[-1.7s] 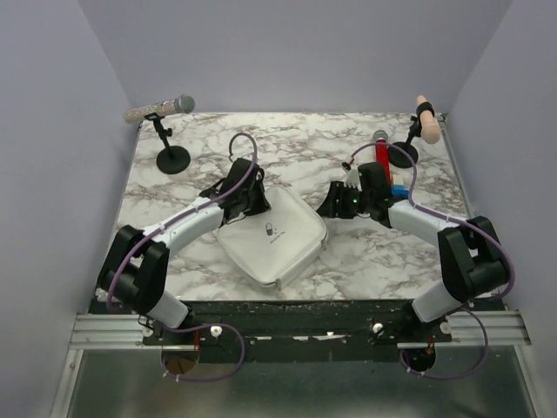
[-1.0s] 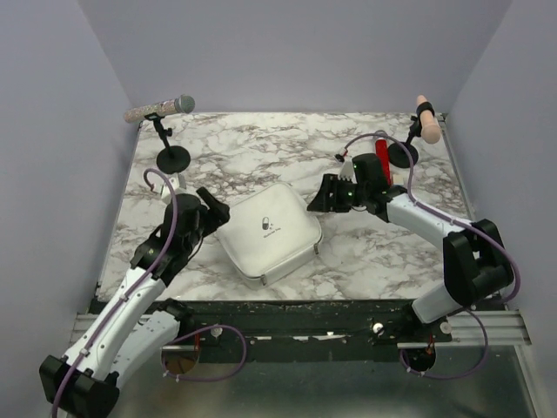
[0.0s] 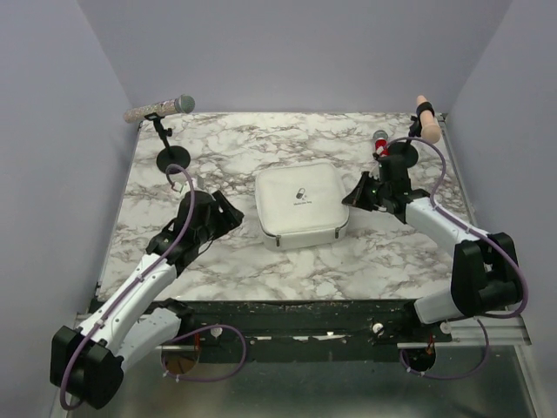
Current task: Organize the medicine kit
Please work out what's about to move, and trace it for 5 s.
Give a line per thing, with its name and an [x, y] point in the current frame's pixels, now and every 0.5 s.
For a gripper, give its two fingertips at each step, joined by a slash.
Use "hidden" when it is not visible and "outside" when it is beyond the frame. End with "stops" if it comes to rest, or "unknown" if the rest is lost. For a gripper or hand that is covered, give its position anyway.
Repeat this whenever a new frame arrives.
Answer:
white zippered medicine case: [302, 205] [300, 203] [300, 203] [300, 203] [302, 203] [302, 203] [302, 203] [302, 203] [302, 203] [286, 206] [274, 199]
robot's left gripper: [226, 223]/[242, 214] [245, 212]/[262, 206] [255, 202]/[271, 196] [282, 202]/[298, 197] [280, 212]/[296, 207] [280, 213]/[296, 208] [278, 212]/[293, 207] [273, 211]/[287, 205] [262, 209]/[276, 203] [240, 221]/[258, 212] [237, 241]/[254, 230]
robot's right gripper: [345, 202]/[345, 202] [344, 198]/[358, 204] [337, 227]/[355, 227] [332, 231]/[350, 230] [350, 224]/[367, 225] [339, 226]/[354, 224] [336, 231]/[349, 229] [339, 231]/[343, 230] [338, 232]/[338, 232] [313, 243]/[313, 243] [293, 243]/[293, 243]

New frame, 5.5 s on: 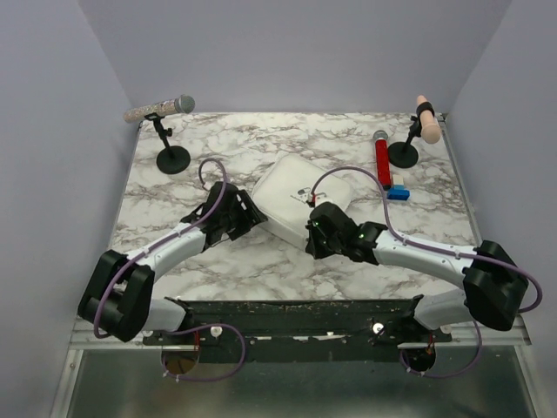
white zippered medicine case: [301, 201] [310, 202] [315, 202] [315, 201] [315, 200] [315, 195] [316, 193] [317, 193] [317, 193] [311, 193] [299, 199]
robot's left gripper: [249, 228]/[265, 217] [247, 214]/[264, 201] [256, 204]/[272, 192] [263, 190]/[263, 190] [262, 184]/[262, 184] [264, 184]/[264, 184] [251, 180]/[261, 176] [280, 210]/[304, 201] [309, 223]/[333, 213] [292, 226]/[304, 220] [258, 212]/[258, 212]
robot's right gripper: [309, 249]/[309, 249] [311, 251]/[311, 251] [310, 251]/[310, 251] [309, 249]/[309, 249] [317, 249]/[317, 249] [337, 236]/[337, 236] [341, 233]/[341, 233] [343, 235]/[343, 235] [340, 238]/[340, 238] [324, 241]/[324, 241] [306, 241]/[306, 241]

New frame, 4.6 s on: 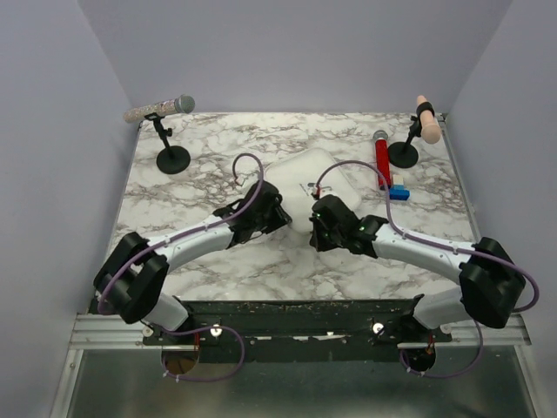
white zippered medicine case: [310, 192] [296, 200] [297, 198] [298, 196] [299, 197] [298, 198] [291, 195] [287, 196] [286, 200] [299, 198] [302, 199]
robot's left gripper: [282, 222]/[288, 218] [257, 211]/[257, 211] [253, 200]/[253, 200] [264, 222]/[286, 210] [285, 233]/[304, 216] [287, 220]/[287, 220] [262, 214]/[262, 214] [260, 213]/[260, 213] [246, 214]/[246, 214] [256, 188]/[256, 188] [225, 181]/[248, 169]
robot's right gripper: [315, 241]/[315, 241] [312, 242]/[312, 242] [325, 237]/[325, 237] [328, 238]/[328, 238] [330, 239]/[330, 239] [319, 245]/[319, 245] [303, 242]/[303, 242] [320, 228]/[320, 228] [334, 214]/[334, 214] [339, 230]/[339, 230] [334, 240]/[334, 240]

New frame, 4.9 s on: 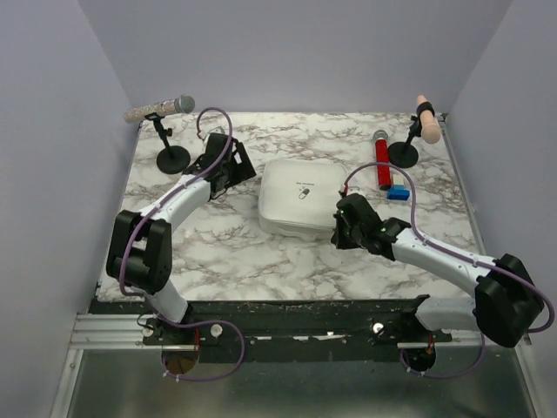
white zippered medicine case: [302, 199] [302, 198] [302, 198] [299, 199] [297, 199] [295, 197] [291, 195] [296, 200] [295, 201] [292, 200] [288, 199]
robot's left gripper: [229, 182]/[253, 172] [268, 231]/[291, 220] [282, 228]/[304, 215] [281, 222]/[281, 222] [269, 217]/[269, 217] [269, 213]/[269, 213] [258, 204]/[258, 204] [232, 210]/[252, 200] [270, 238]/[293, 226] [268, 239]/[291, 226] [251, 226]/[256, 222]
robot's right gripper: [336, 239]/[336, 239] [327, 243]/[327, 243] [325, 245]/[325, 245] [311, 250]/[311, 250] [306, 249]/[306, 249] [323, 237]/[323, 237] [337, 221]/[337, 221] [340, 223]/[340, 223] [342, 227]/[342, 227] [332, 234]/[332, 234] [311, 243]/[311, 243]

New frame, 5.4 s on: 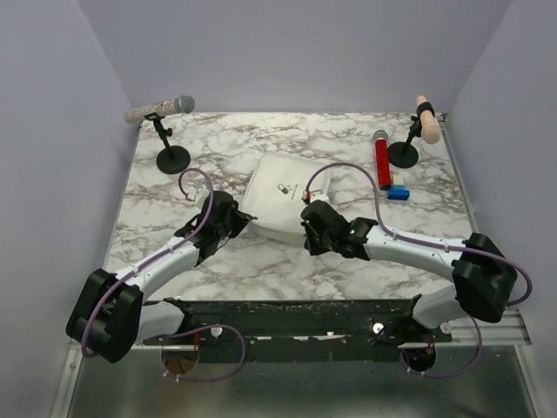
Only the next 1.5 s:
robot's left gripper: [248, 217]/[248, 217] [247, 216]/[247, 216] [226, 223]/[239, 212] [202, 210]/[227, 196]
robot's right gripper: [311, 244]/[311, 244] [321, 236]/[321, 236] [327, 229]/[346, 226] [336, 230]/[355, 226]

